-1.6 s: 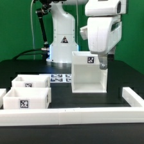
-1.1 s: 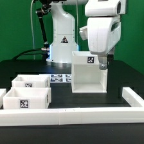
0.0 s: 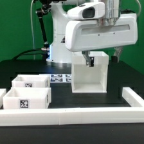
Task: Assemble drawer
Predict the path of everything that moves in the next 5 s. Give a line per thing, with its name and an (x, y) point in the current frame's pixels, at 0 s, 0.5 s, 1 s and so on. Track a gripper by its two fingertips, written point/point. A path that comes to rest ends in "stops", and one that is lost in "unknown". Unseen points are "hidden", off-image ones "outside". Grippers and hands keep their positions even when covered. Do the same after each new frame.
white drawer housing: (90, 72) (90, 72) (90, 72) (90, 72) (90, 72) (90, 72) (89, 72) (89, 74) (91, 80) (94, 84) (95, 83)
gripper: (93, 66)/(113, 62) (94, 55)/(115, 54) (93, 46)/(113, 45) (93, 50)/(113, 49) (95, 58)/(114, 57) (101, 59)/(108, 58) (104, 58)/(105, 58) (103, 59)/(104, 59) (107, 64)/(108, 64) (114, 69)/(115, 69) (115, 69)/(117, 69)

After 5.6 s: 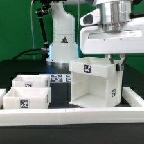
white drawer housing: (97, 83) (101, 84) (107, 84) (116, 87) (119, 88) stops
gripper: (117, 70)/(119, 70) (118, 69)/(119, 69) (120, 72)/(121, 72) (129, 76)/(130, 76) (131, 77)/(132, 77) (124, 72)/(138, 73) (112, 59)/(136, 57) (107, 60)/(133, 58) (101, 60)/(128, 56) (60, 62)/(86, 58) (52, 65)/(78, 61)

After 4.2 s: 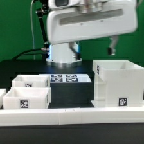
white drawer tray with knob: (27, 101) (27, 101) (27, 101) (27, 101) (27, 101) (27, 101) (27, 101) (27, 101) (29, 100) (35, 98) (37, 99)
gripper: (86, 59)/(113, 55) (51, 65)/(77, 61) (49, 67)/(75, 64) (34, 83)/(60, 82) (34, 88)/(59, 87) (34, 101)/(58, 100) (37, 102)/(57, 101) (45, 102)/(49, 102) (46, 102)/(48, 102) (51, 97)/(52, 96) (50, 97)/(52, 97)

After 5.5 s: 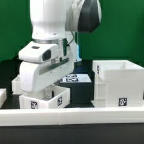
white drawer tray with knob: (45, 99) (52, 99) (63, 100) (70, 100) (76, 100) (81, 100) (82, 101) stops
gripper: (51, 96)/(52, 96) (50, 96)/(50, 96) (58, 97)/(58, 97) (62, 98)/(62, 98) (67, 99)/(67, 98) (72, 99)/(72, 98) (73, 99)/(73, 99) (73, 99)/(73, 98) (72, 99)/(72, 98) (73, 98)/(73, 98) (73, 98)/(73, 98)

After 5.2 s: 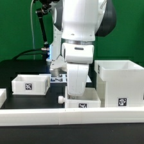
white drawer tray with knob: (82, 101) (82, 101) (82, 100) (83, 99) (83, 98) (84, 99) (85, 99) (85, 99) (86, 99) (88, 99) (91, 99)
gripper: (73, 99)/(73, 98) (73, 98)/(73, 97) (73, 98)/(73, 98) (75, 95)/(75, 95) (73, 95)/(73, 95) (73, 96)/(73, 95) (75, 97)/(75, 96) (75, 97)/(75, 97) (78, 97)/(78, 96) (81, 97)/(81, 97) (81, 97)/(81, 97)

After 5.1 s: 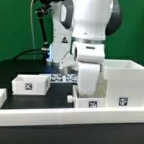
white drawer tray with knob: (91, 99) (90, 101) (90, 101) (90, 101) (90, 101) (91, 101) (96, 101) (105, 101) (112, 100) (117, 100) (116, 100)
gripper: (81, 97)/(81, 97) (80, 98)/(79, 92) (74, 91)/(74, 83) (65, 89)/(66, 80) (58, 101)/(59, 90) (71, 107)/(70, 96) (72, 108)/(71, 97) (83, 108)/(79, 97) (93, 107)/(88, 96) (93, 106)/(88, 95) (69, 103)/(69, 92)

